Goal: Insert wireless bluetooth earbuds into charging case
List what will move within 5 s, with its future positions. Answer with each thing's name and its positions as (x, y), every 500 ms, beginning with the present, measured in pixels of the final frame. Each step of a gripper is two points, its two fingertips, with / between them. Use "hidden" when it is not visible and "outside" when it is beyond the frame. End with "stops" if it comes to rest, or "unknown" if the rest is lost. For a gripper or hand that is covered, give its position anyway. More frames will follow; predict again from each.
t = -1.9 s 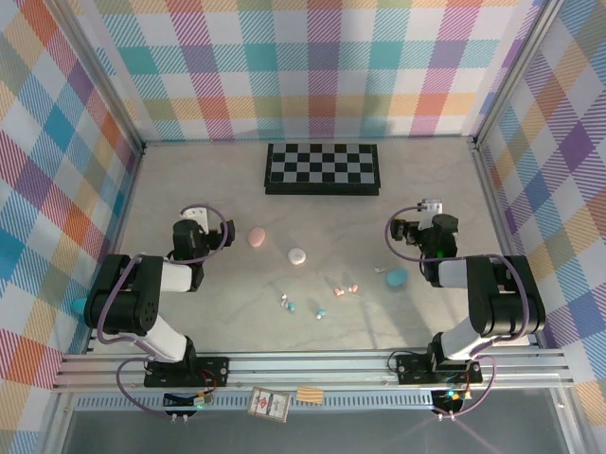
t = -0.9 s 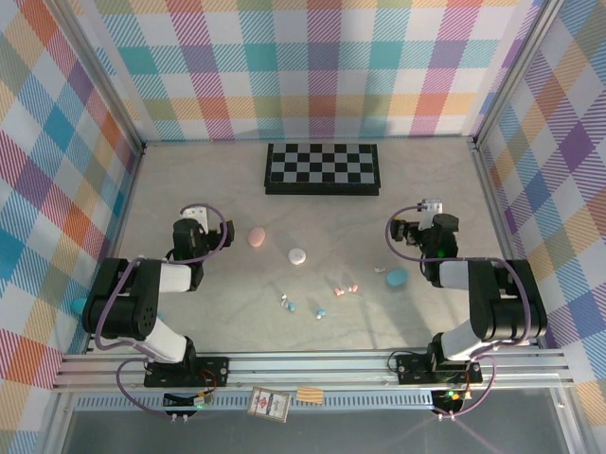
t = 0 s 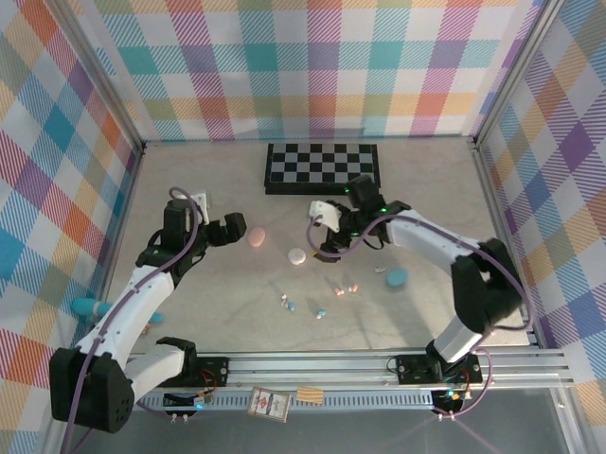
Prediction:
white round charging case: (297, 255) (297, 255) (297, 255) (297, 255) (300, 237) (303, 240) hidden hidden (295, 218) (298, 220) (301, 224)
robot's left gripper: (210, 222)/(241, 219) (210, 232)/(241, 227) (212, 233)/(242, 228) (212, 233)/(242, 228) (227, 230)/(251, 225) (248, 229)/(269, 225) (233, 233)/(259, 228) (232, 235)/(258, 230) (232, 235)/(259, 230) (232, 237)/(260, 232) (264, 239)/(280, 231)
robot's right gripper: (315, 248)/(321, 216) (299, 270)/(295, 240) (301, 264)/(297, 243) (299, 259)/(296, 246) (303, 242)/(303, 229) (301, 238)/(302, 214) (297, 228)/(298, 199) (296, 225)/(297, 201) (295, 223)/(296, 209) (302, 234)/(303, 222) (309, 238)/(309, 223)

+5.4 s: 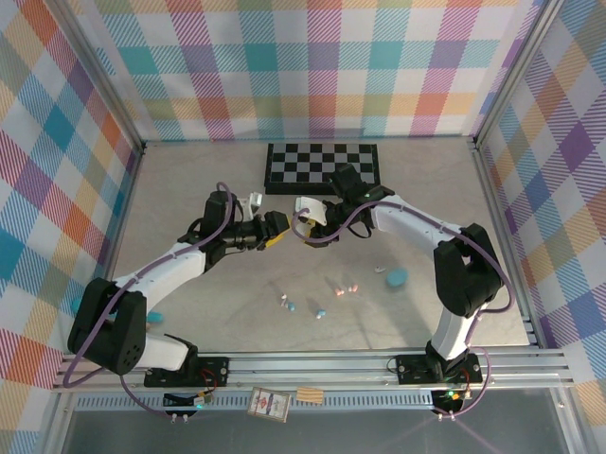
white round charging case: (304, 227) (304, 225) (304, 222) (304, 198) (308, 192) (311, 199) (308, 215) (305, 225) (306, 229) (306, 236) (299, 249)
robot's left gripper: (285, 232)/(295, 225) (297, 236)/(303, 232) (301, 227)/(302, 226) (300, 199)/(300, 200) (308, 199)/(309, 200) (305, 197)/(310, 211) (313, 223)/(316, 237) (315, 230)/(316, 238) (315, 232)/(316, 237) (313, 240)/(315, 247) (307, 250)/(309, 257)
robot's right gripper: (304, 237)/(305, 222) (300, 236)/(301, 222) (304, 237)/(306, 212) (317, 210)/(321, 185) (313, 191)/(315, 183) (312, 193)/(313, 189) (308, 218)/(308, 212) (308, 226)/(308, 220) (308, 226)/(309, 210) (311, 218)/(319, 191) (336, 219)/(361, 202)

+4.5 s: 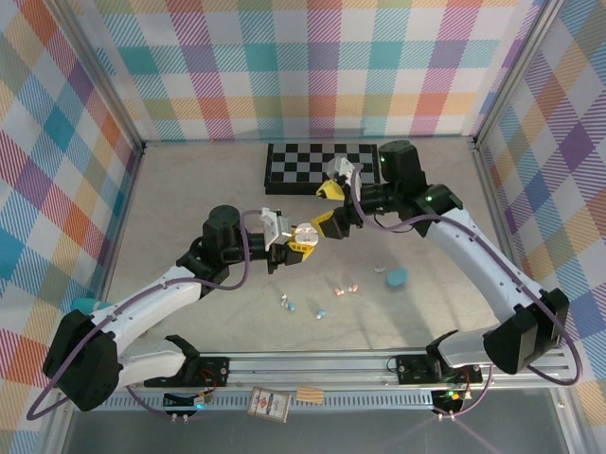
white round charging case: (306, 236) (299, 249) (294, 254) (290, 254) (284, 253) (283, 253) (283, 253) (283, 253) (285, 253) (294, 249) (306, 243)
robot's left gripper: (313, 240)/(314, 247) (307, 251)/(308, 257) (298, 258)/(300, 264) (295, 255)/(298, 261) (290, 253)/(292, 259) (288, 254)/(291, 260) (288, 255)/(291, 261) (288, 255)/(291, 261) (289, 255)/(292, 261) (296, 250)/(299, 255) (316, 243)/(319, 249)
robot's right gripper: (311, 219)/(319, 191) (336, 219)/(362, 203) (360, 266)/(383, 270) (364, 265)/(387, 268) (368, 263)/(384, 250) (374, 267)/(382, 256) (377, 270)/(382, 261) (378, 270)/(381, 264) (363, 260)/(368, 256) (346, 245)/(351, 244) (332, 232)/(335, 232)

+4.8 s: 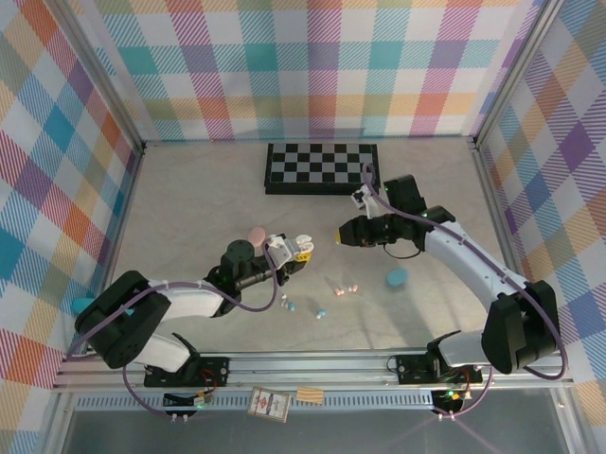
white round charging case: (304, 245) (309, 241) (313, 236) (317, 233) (318, 232) (318, 231) (317, 229) (316, 229) (315, 228) (295, 219) (248, 200)
robot's left gripper: (309, 246)/(311, 252) (322, 241)/(325, 247) (323, 240)/(325, 245) (323, 235)/(326, 241) (323, 234)/(327, 240) (323, 233)/(326, 238) (323, 231)/(326, 236) (323, 231)/(326, 236) (323, 229)/(326, 234) (312, 228)/(316, 233) (253, 201)/(258, 204)
robot's right gripper: (337, 235)/(341, 235) (328, 229)/(330, 230) (323, 228)/(325, 229) (323, 231)/(325, 232) (322, 223)/(324, 224) (323, 224)/(325, 225) (323, 224)/(328, 226) (326, 226)/(338, 229) (327, 225)/(339, 227) (327, 227)/(343, 226) (304, 270)/(321, 265)

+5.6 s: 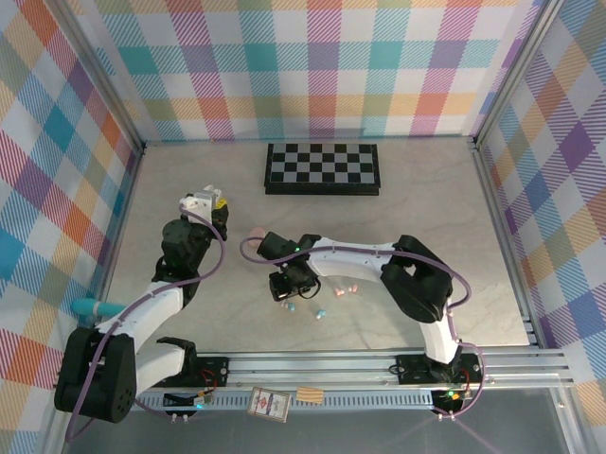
white round charging case: (213, 195) (214, 196) (218, 198) (232, 204) (240, 207) (240, 208) (241, 209) (243, 210) (257, 215) (286, 226) (301, 229)
white earbud: hidden hidden hidden (244, 207) (244, 207) (245, 208) (246, 209) (247, 210) (261, 216) (290, 227) (303, 231)
white earbud: (284, 300) (286, 301) (286, 300) hidden (336, 273) (336, 273) (336, 273) (336, 273) (336, 273) hidden hidden
robot's left gripper: (216, 196)/(222, 198) (217, 198)/(223, 200) (221, 200)/(226, 202) (239, 207)/(244, 210) (244, 210)/(249, 212) (244, 210)/(250, 213) (246, 212)/(251, 215) (246, 212)/(251, 215) (256, 217)/(261, 220) (294, 232)/(297, 237) (310, 233)/(313, 238)
robot's right gripper: (280, 290)/(292, 285) (282, 292)/(291, 289) (285, 290)/(291, 287) (325, 264)/(331, 261) (329, 268)/(340, 260) (332, 264)/(344, 262) (333, 266)/(341, 265) (334, 265)/(339, 265) (337, 258)/(342, 258) (343, 229)/(348, 228) (326, 216)/(332, 214)

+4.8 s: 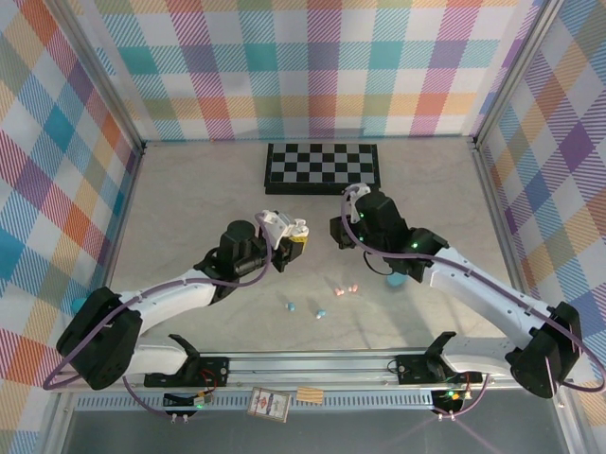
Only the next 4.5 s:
white round charging case: (299, 229) (302, 228) (306, 227) (309, 226) stops
white earbud: (303, 231) hidden hidden hidden hidden hidden hidden (318, 228) stops
robot's left gripper: (304, 234)/(307, 238) (315, 235)/(318, 239) (322, 234)/(325, 239) stops
robot's right gripper: (335, 218)/(341, 216) (319, 216)/(324, 214) (313, 217)/(317, 215) (312, 216)/(317, 214) (316, 218)/(321, 215) (313, 221)/(318, 218) (310, 226)/(320, 220) (324, 218)/(340, 210) (323, 223)/(339, 216) (316, 228)/(333, 219)

